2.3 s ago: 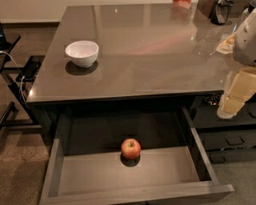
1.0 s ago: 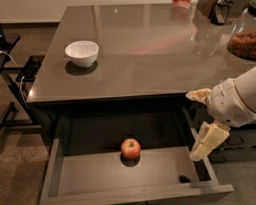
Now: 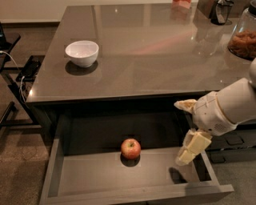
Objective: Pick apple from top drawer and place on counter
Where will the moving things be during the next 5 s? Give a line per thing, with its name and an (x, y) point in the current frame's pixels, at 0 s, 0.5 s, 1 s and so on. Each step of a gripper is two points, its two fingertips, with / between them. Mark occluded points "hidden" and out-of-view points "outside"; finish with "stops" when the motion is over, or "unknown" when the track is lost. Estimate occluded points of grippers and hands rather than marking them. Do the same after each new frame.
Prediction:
red apple: (131, 149) (131, 149) (131, 149) (131, 149) (131, 149) (131, 149) (130, 150) (129, 150) (129, 151) (131, 152) (136, 147)
robot gripper: (174, 105)/(180, 163) (165, 112)/(164, 166) (157, 116)/(150, 166) (151, 119)/(140, 165) (142, 126)/(133, 169) (136, 128)/(127, 171) (131, 134)/(125, 165) (128, 138)/(123, 159) (127, 139)/(123, 160) (129, 140)/(125, 161) (133, 134)/(130, 157)

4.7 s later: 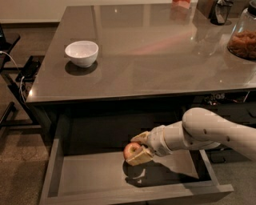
red apple: (134, 153) (137, 144) (136, 122) (137, 86) (136, 74) (137, 67) (141, 50) (142, 41) (140, 40) (137, 41) (134, 43)
robot gripper: (131, 140)/(127, 162) (134, 130)/(131, 154) (134, 108)/(130, 133) (136, 71)/(129, 94) (136, 58)/(128, 81) (138, 52)/(128, 74) (143, 36)/(131, 55) (144, 29)/(132, 45) (142, 28)/(130, 42) (138, 31)/(127, 43) (134, 34)/(125, 44)

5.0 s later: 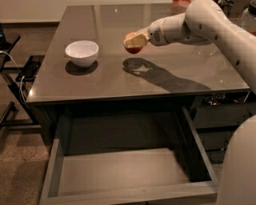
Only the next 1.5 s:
red apple: (134, 43) (133, 49) (134, 56) (134, 56)
robot gripper: (134, 34)/(125, 44) (133, 40)/(124, 49) (134, 47)/(125, 56) (134, 47)/(125, 57)

